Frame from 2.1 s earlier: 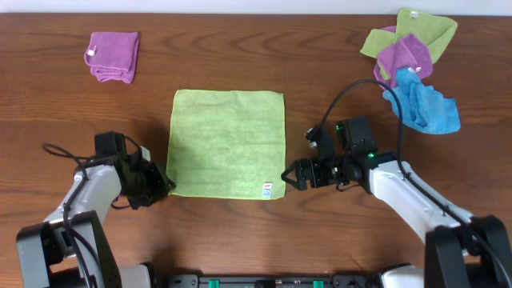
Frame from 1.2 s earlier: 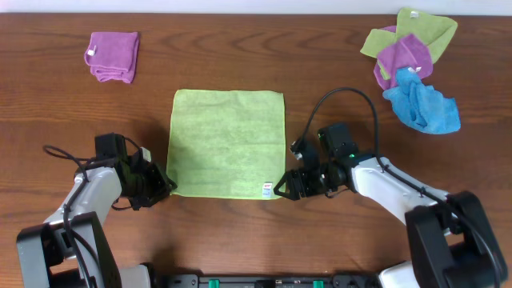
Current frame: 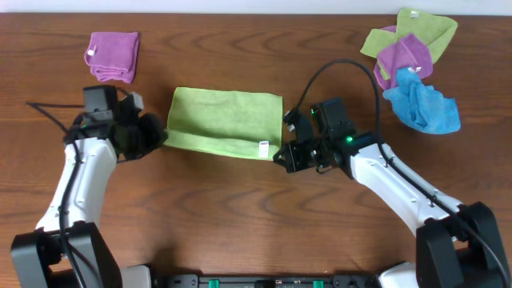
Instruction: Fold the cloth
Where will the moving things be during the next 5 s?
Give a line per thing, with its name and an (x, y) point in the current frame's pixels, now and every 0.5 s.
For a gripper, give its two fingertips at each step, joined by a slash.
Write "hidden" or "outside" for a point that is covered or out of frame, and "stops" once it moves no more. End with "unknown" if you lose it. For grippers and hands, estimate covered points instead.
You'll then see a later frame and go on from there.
green cloth: (225, 123) (228, 118) (227, 114) (226, 111) (226, 111) (226, 111) (226, 112) (234, 115) (250, 116) stops
robot's left gripper: (167, 133)/(168, 133) (176, 111)/(177, 110) (172, 77)/(172, 77) (176, 103)/(176, 103) (164, 105)/(179, 96) (183, 94)/(184, 94) (182, 108)/(183, 108) (189, 114)/(190, 114) (209, 115)/(209, 115) stops
robot's right gripper: (275, 157)/(275, 157) (283, 124)/(283, 124) (273, 99)/(273, 99) (274, 117)/(274, 117) (268, 120)/(285, 120) (274, 103)/(274, 103) (273, 112)/(273, 112) (278, 121)/(278, 121) (299, 119)/(299, 119) (302, 123)/(302, 123) (306, 97)/(332, 98)

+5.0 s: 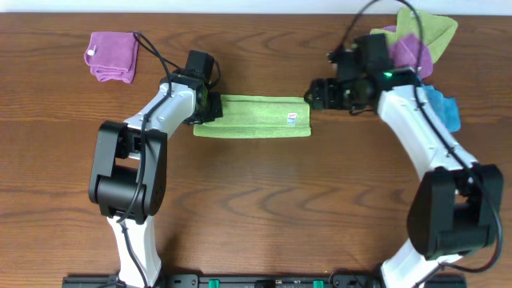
green cloth: (252, 117) (252, 117) (250, 117) (276, 120) (274, 122) (267, 122) stops
robot's left gripper: (208, 115)/(209, 115) (208, 115)/(209, 115) (208, 116)/(209, 116) (197, 82)/(198, 81) (165, 76)/(166, 76) (161, 79)/(162, 79) (155, 79)/(156, 79) (169, 93)/(180, 89) (222, 116)/(232, 112) (232, 138)/(244, 133) (219, 132)/(238, 123)
robot's right gripper: (306, 97)/(332, 98) (295, 122)/(314, 127) (286, 123)/(299, 125) (321, 121)/(321, 121) (290, 112)/(290, 112) (263, 125)/(263, 125) (228, 138)/(246, 128) (259, 114)/(273, 110) (296, 104)/(315, 102) (289, 115)/(307, 114) (286, 119)/(304, 118)

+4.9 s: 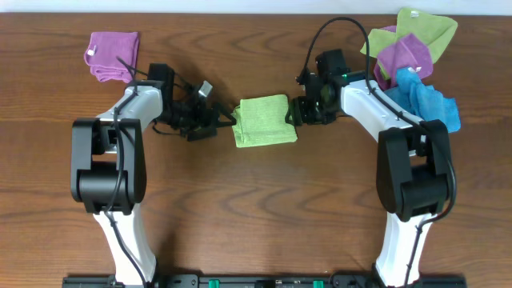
green cloth: (264, 121) (262, 121) (260, 122) (259, 122) (258, 123) (256, 124) (245, 116) (187, 77) (127, 39) (100, 24) (115, 41)
robot's left gripper: (218, 133)/(236, 123) (236, 135)/(256, 130) (233, 137)/(250, 132) (234, 134)/(254, 127) (227, 135)/(244, 125) (238, 140)/(251, 129) (232, 134)/(232, 134) (167, 37)/(167, 36) (89, 29)/(89, 29) (114, 28)/(114, 27) (121, 45)/(122, 44)
robot's right gripper: (287, 119)/(305, 119) (283, 117)/(299, 117) (270, 122)/(286, 121) (265, 122)/(279, 121) (264, 122)/(279, 122) (264, 122)/(278, 122) (279, 115)/(293, 116) (287, 108)/(305, 109) (287, 107)/(305, 109) (287, 102)/(304, 104) (287, 103)/(304, 104)

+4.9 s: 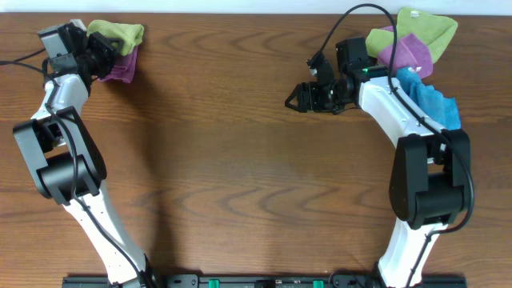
green cloth: (115, 38) (114, 47) stops
blue cloth: (423, 105) (423, 105) (423, 105) (423, 105) (423, 105) (423, 105) (423, 105) (423, 106) (422, 106) (410, 97) (274, 85)
robot's left gripper: (121, 43)/(121, 42) (110, 78)/(117, 50) (94, 71)/(108, 44) (162, 68)/(195, 60) (211, 90)/(243, 90) (211, 90)/(244, 90) (210, 89)/(242, 90) (209, 89)/(242, 89) (208, 89)/(241, 89) (203, 91)/(236, 92) (149, 103)/(181, 90)
robot's right gripper: (287, 103)/(304, 104) (286, 103)/(304, 104) (291, 103)/(309, 105) (371, 89)/(400, 94) (411, 92)/(436, 99) (398, 89)/(416, 94) (395, 88)/(411, 92) (403, 94)/(414, 96) (409, 99)/(409, 99) (401, 39)/(401, 39) (303, 42)/(303, 42)

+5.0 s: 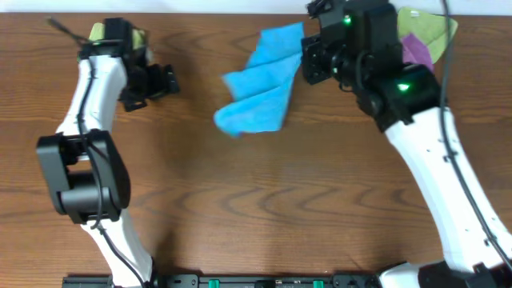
blue cloth: (264, 84) (330, 90) (340, 86) (411, 90) (406, 91) stops
robot's left gripper: (146, 103)/(177, 89) (128, 91)/(160, 75) (133, 88)/(166, 74) (132, 79)/(165, 66) (131, 79)/(164, 67) (134, 89)/(168, 77) (155, 99)/(190, 93) (154, 153)/(192, 151) (153, 159)/(191, 150) (146, 144)/(186, 142) (145, 159)/(185, 171)
robot's right gripper: (305, 41)/(305, 41) (313, 48)/(313, 48) (403, 44)/(403, 44) (422, 34)/(422, 34) (414, 54)/(414, 54) (381, 73)/(420, 82) (358, 86)/(402, 91) (335, 152)/(377, 150) (335, 157)/(377, 155) stops

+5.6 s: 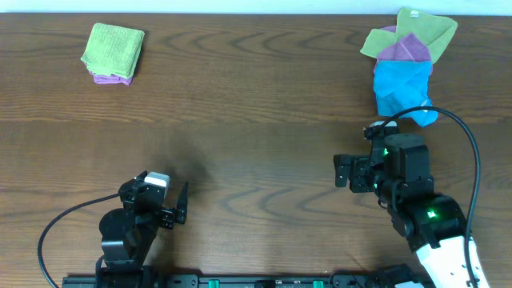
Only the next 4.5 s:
robot's right gripper: (335, 157)/(376, 156) (335, 157)/(376, 156) (335, 157)/(376, 156) (335, 157)/(376, 156) (355, 169)/(400, 166) (358, 182)/(400, 182) stops

